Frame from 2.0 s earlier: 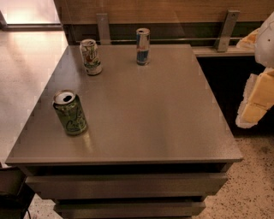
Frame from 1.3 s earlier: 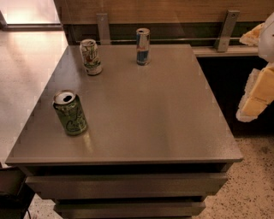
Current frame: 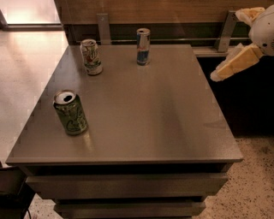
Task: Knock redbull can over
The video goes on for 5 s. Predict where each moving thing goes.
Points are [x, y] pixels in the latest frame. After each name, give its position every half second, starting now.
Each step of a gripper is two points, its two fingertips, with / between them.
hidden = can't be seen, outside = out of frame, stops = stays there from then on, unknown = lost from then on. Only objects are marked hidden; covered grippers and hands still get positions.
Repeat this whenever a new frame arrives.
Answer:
robot gripper: [214, 77]/[237, 14] [199, 71]/[223, 17] [190, 68]/[214, 20] [181, 64]/[207, 24] [172, 60]/[200, 29] [163, 57]/[192, 29] [152, 56]/[179, 30] [150, 55]/[177, 31] [148, 53]/[174, 31] [144, 53]/[170, 32] [142, 53]/[166, 33]

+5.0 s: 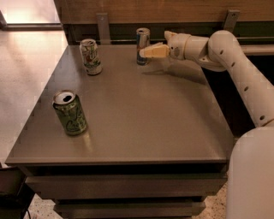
blue and silver Red Bull can: [143, 47] [143, 47] [143, 47] [143, 46] [143, 46] [142, 46] [143, 45] [146, 42] [150, 40] [153, 39] [156, 42]
robot gripper: [142, 53]/[166, 33] [138, 52]/[162, 32] [137, 50]/[157, 32] [137, 45]/[144, 36] [137, 44]/[142, 37] [136, 44]/[141, 37] [136, 44]/[141, 36] [139, 41]/[144, 34] [142, 39]/[146, 33] [145, 40]/[148, 33] [146, 43]/[149, 35]

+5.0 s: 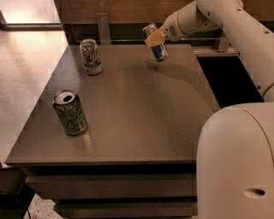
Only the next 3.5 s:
blue and silver Red Bull can: [156, 42] [157, 47] [157, 53] [154, 57] [151, 60] [149, 63] stops
robot gripper: [146, 43]/[149, 35] [147, 49]/[150, 41] [147, 56]/[151, 47] [144, 60]/[148, 50] [141, 65]/[145, 54] [139, 68]/[143, 57] stops

